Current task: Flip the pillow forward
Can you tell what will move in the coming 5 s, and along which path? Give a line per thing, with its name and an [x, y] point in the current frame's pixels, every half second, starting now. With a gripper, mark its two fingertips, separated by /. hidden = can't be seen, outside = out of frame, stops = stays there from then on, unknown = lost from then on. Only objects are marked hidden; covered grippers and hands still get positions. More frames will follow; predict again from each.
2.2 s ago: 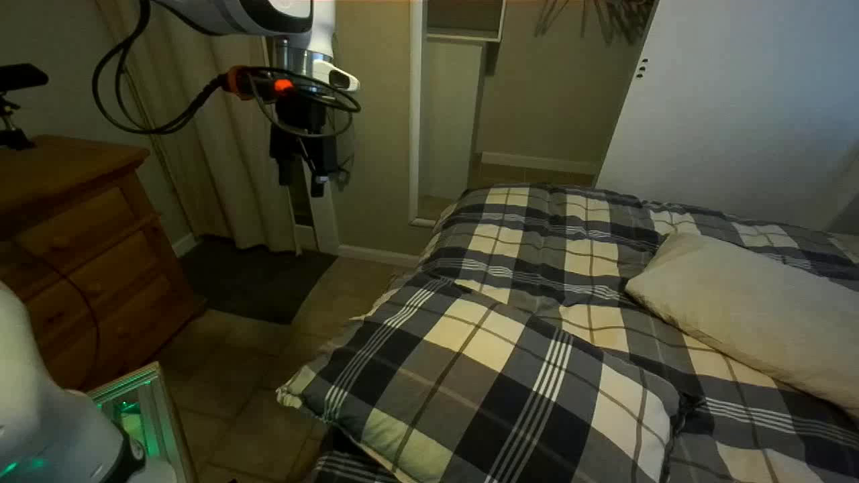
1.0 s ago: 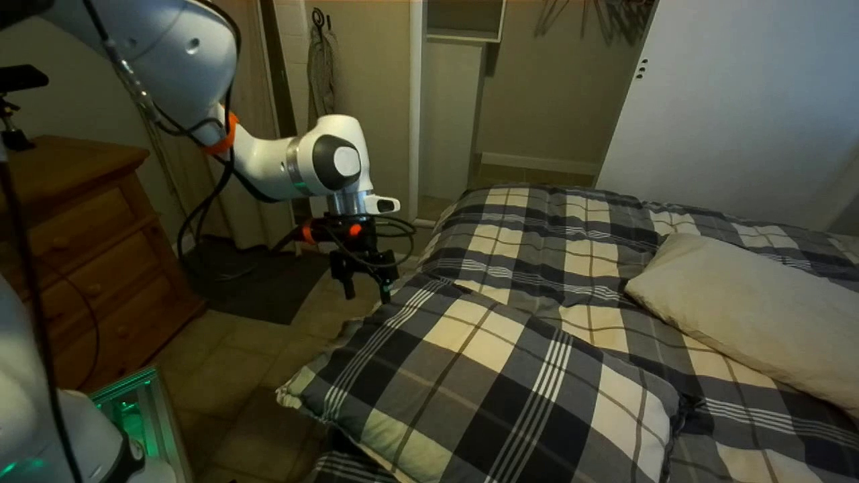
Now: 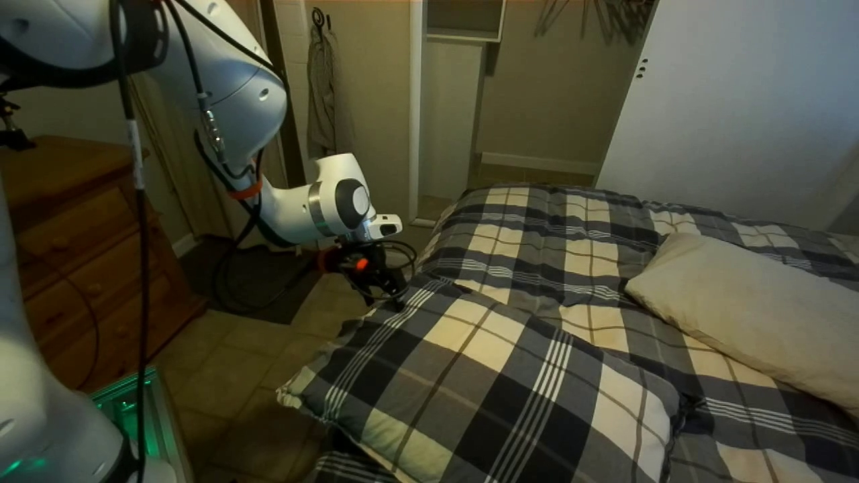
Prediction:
plaid pillow: [489, 394] [489, 394] [489, 394] [489, 394] [489, 394] [489, 394] [490, 393] [493, 393] [492, 392] [480, 382] [459, 364]
gripper: [401, 309]/[373, 304] [391, 308]/[365, 304] [383, 303]/[360, 305] [394, 306]/[370, 311] [396, 303]/[373, 311] [395, 312]/[374, 318] [396, 318]/[382, 321] [398, 322]/[394, 322] [392, 314]/[389, 314] [387, 288]/[384, 289] [379, 251]/[375, 253]

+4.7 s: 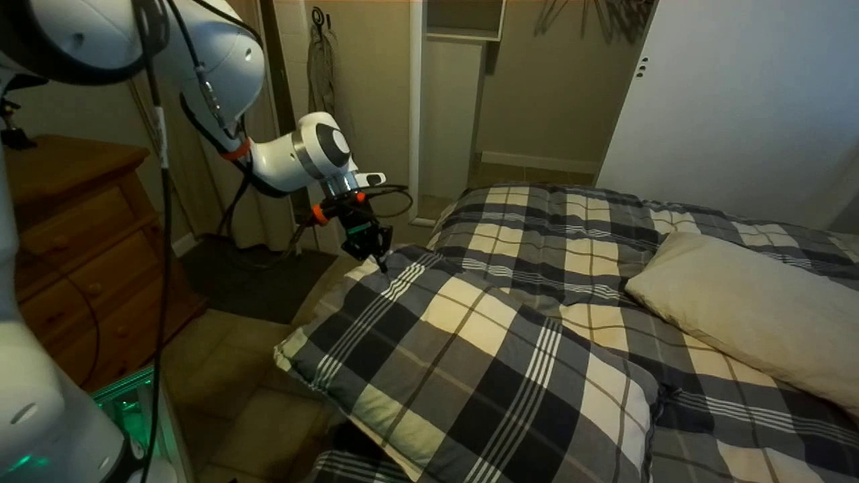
plaid pillow: [474, 377] [446, 352] [443, 349] [433, 345] [390, 315] [345, 284] [289, 256] [290, 260] [294, 260] [298, 259] [326, 262]
gripper: [385, 272]/[382, 273] [373, 230]/[369, 233] [372, 227]/[368, 229] [364, 226]/[360, 228] [330, 197]/[327, 198] [309, 140]/[305, 142] [295, 105]/[291, 109] [296, 109]/[292, 112] [318, 121]/[314, 125] [360, 104]/[356, 110] [362, 116]/[358, 122]

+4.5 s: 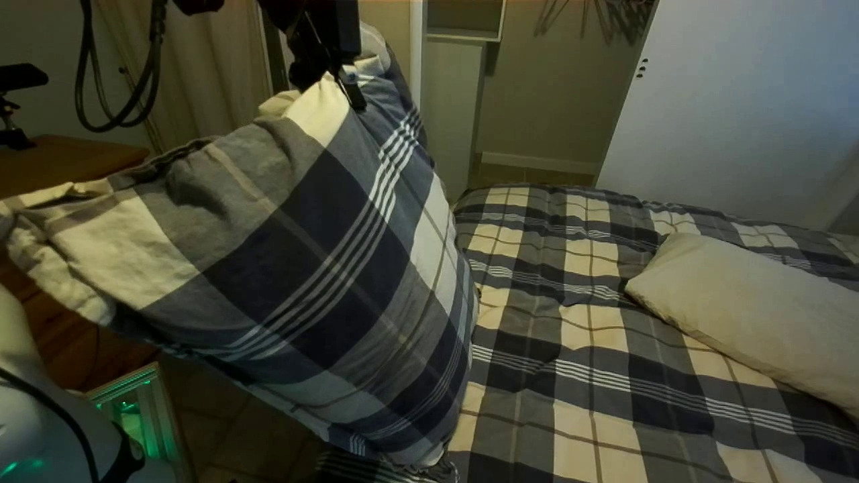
plaid pillow: [298, 259] [328, 262] [358, 265] [388, 268] [413, 271] [438, 274] [481, 294] [542, 307] [585, 335] [630, 438] [617, 455]
gripper: [361, 106]/[357, 112] [362, 116]/[358, 122] [426, 115]/[422, 121] [518, 131]/[512, 137] [575, 127]/[568, 133] [587, 131]/[579, 137] [614, 169]/[606, 174] [670, 182]/[660, 188] [721, 186]/[703, 195] [793, 99]/[714, 147] [742, 132]/[639, 165]

